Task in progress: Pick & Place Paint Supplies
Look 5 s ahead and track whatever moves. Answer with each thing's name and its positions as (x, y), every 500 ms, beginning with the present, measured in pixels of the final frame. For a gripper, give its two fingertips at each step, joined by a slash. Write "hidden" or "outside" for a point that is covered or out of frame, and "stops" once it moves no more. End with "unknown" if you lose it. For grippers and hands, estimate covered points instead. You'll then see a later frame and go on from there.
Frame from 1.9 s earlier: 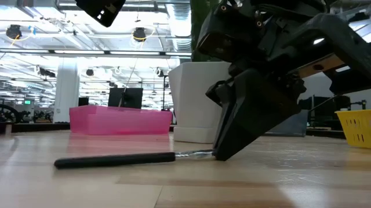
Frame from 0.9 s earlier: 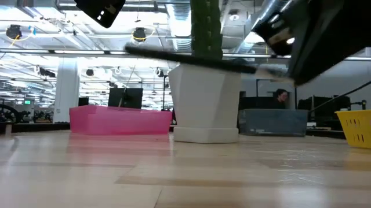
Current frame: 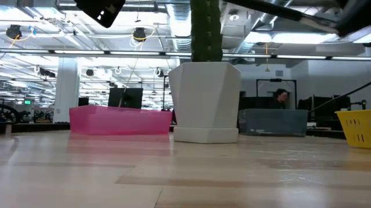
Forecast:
black-handled paintbrush: (262, 6) (231, 4) hidden hidden hidden hidden hidden hidden (262, 61) (271, 85) (269, 101)
robot's left gripper: outside outside outside outside outside outside outside outside (114, 28)/outside (124, 18)/outside (124, 17)/outside
robot's right gripper: (350, 43)/(350, 43) (299, 31)/(299, 31) outside outside (304, 6)/(304, 6) outside outside (265, 16)/(265, 16) (274, 52)/(274, 52) (290, 73)/(290, 73) (288, 94)/(288, 94)

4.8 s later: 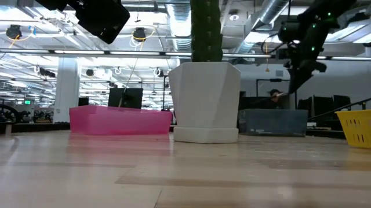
black-handled paintbrush: (270, 99) (267, 106) (268, 116) (269, 118) (269, 118) hidden hidden hidden hidden hidden hidden
robot's left gripper: (124, 17)/outside (124, 17)/outside (124, 17)/outside (125, 18)/outside (124, 18)/outside (124, 17)/outside (124, 18)/outside (149, 31)/(131, 15) (160, 36)/(147, 27) (155, 22)/(140, 9) (154, 23)/(140, 10)
robot's right gripper: (289, 89)/(289, 89) (284, 99)/(284, 99) (285, 110)/(285, 110) (287, 111)/(287, 111) (287, 111)/(287, 111) (286, 111)/(285, 110) (279, 104)/(279, 103) (264, 64)/(264, 65) (248, 41)/(248, 42) (261, 26)/(261, 27) (283, 5)/(283, 5)

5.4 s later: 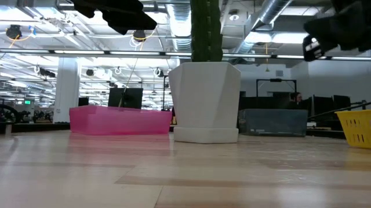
robot's left gripper: (154, 24)/(140, 10) (154, 24)/(141, 10) (154, 25)/(141, 9) (163, 20)/(158, 8) (146, 51)/(143, 42) (115, 56)/(115, 55) (101, 57)/(101, 57) (94, 49)/(94, 49) (94, 49)/(94, 49) (85, 41)/(85, 41) (85, 43)/(85, 43)
robot's right gripper: (307, 26)/(307, 26) (311, 45)/(311, 45) (309, 52)/(309, 52) (306, 54)/(306, 54) stops

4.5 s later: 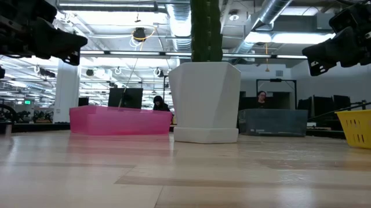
robot's left gripper: (85, 41)/(85, 41) (85, 43)/(85, 43) (85, 37)/(85, 37) (86, 30)/(86, 30) stops

